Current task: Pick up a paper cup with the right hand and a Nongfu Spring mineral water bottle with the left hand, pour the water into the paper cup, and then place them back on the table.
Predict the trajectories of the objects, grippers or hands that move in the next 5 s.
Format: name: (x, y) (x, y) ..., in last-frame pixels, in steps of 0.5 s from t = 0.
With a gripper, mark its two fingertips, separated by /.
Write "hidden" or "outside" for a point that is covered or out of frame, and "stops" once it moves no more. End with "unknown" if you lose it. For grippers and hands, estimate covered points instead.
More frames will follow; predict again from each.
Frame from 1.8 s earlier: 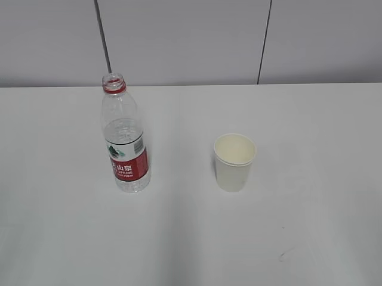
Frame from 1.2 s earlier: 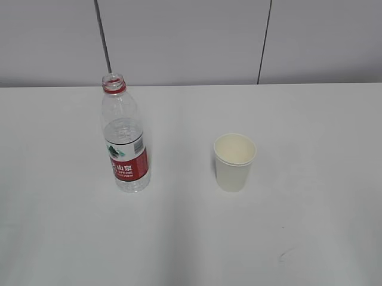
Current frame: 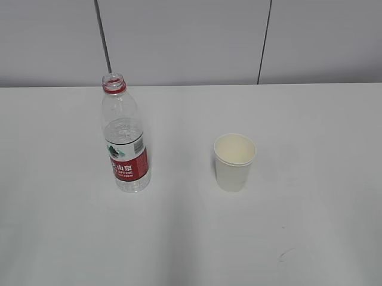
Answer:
robot's left gripper: outside outside outside outside outside outside outside outside outside outside (15, 128)/(42, 136)
robot's right gripper: outside outside outside outside outside outside outside outside (368, 121)/outside (317, 134)/(352, 118) (284, 149)/(313, 133)

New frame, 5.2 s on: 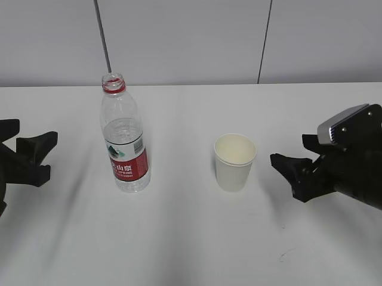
robot's left gripper: (22, 128)/(48, 137) (42, 138)/(66, 146) (48, 139)/(71, 148) (49, 139)/(72, 148) (51, 139)/(74, 149) (61, 146)/(87, 159) (84, 155)/(108, 169) (107, 154)/(128, 168) (124, 150)/(144, 164) (125, 147)/(143, 158) (126, 149)/(141, 159)
robot's right gripper: (276, 158)/(302, 141) (256, 174)/(279, 157) (236, 181)/(255, 162) (219, 181)/(237, 160) (218, 176)/(235, 158) (220, 173)/(236, 157) stops

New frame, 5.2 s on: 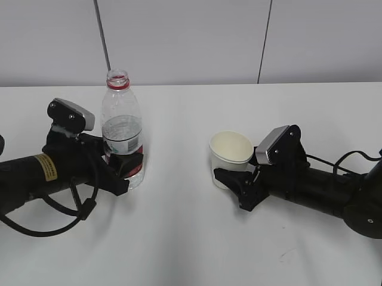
clear water bottle with red label: (123, 133) (123, 115) (131, 96) (140, 90) (141, 92) (140, 93) (136, 94) (134, 95) stops
white paper cup: (230, 160) (227, 158) (223, 149) (214, 142) (204, 143) (195, 143) (196, 145) (196, 146) (196, 148) (195, 151) (193, 156)
robot's left gripper: (121, 148)/(137, 158) (112, 128)/(127, 142) (114, 101)/(127, 117) (126, 91)/(135, 110) (128, 90)/(134, 111) (126, 84)/(129, 106) (119, 81)/(120, 104) (119, 79)/(118, 101) (117, 77)/(114, 99) (118, 76)/(114, 98) (119, 74)/(114, 96)
robot's right gripper: (219, 172)/(235, 155) (216, 172)/(231, 154) (211, 162)/(226, 144) (203, 154)/(216, 138) (196, 155)/(208, 137) (186, 155)/(198, 136) (189, 159)/(200, 140) (189, 159)/(200, 140) (188, 162)/(199, 142) (188, 166)/(198, 145) (187, 171)/(197, 149)

